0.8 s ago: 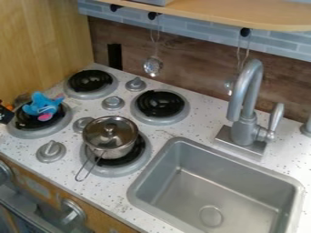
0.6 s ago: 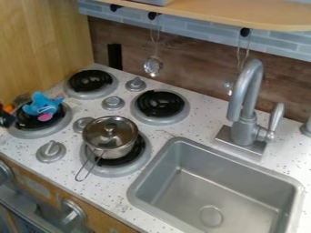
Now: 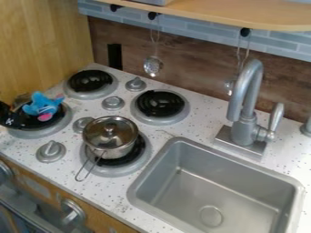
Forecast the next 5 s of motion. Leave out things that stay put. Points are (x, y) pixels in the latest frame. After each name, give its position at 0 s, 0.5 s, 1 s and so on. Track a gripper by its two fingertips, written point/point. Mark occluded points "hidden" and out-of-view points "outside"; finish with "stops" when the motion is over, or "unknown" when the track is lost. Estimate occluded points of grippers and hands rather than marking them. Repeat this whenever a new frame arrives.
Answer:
blue and pink plush toy: (43, 106) (45, 106) (45, 104) (46, 103) (47, 103) (48, 101) (55, 105) (66, 99) (89, 94) (82, 89) (76, 94)
black robot gripper: (20, 127)/(26, 117) (30, 114)/(34, 104) (46, 111)/(44, 100) (52, 110)/(49, 100) (52, 111)/(49, 102) (52, 113)/(50, 102) (54, 119)/(60, 108) (59, 112)/(68, 102) (78, 104)/(89, 99) (87, 99)/(86, 91) (89, 100)/(85, 91)

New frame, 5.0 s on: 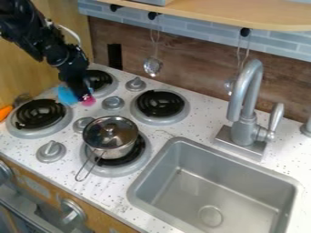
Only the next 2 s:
blue and pink plush toy: (76, 94) (88, 99) (98, 105) (103, 110) (109, 116)
black robot gripper: (89, 100)/(85, 91) (101, 104)/(97, 95) (111, 107)/(106, 98) (116, 107)/(108, 97) (121, 107)/(110, 97)

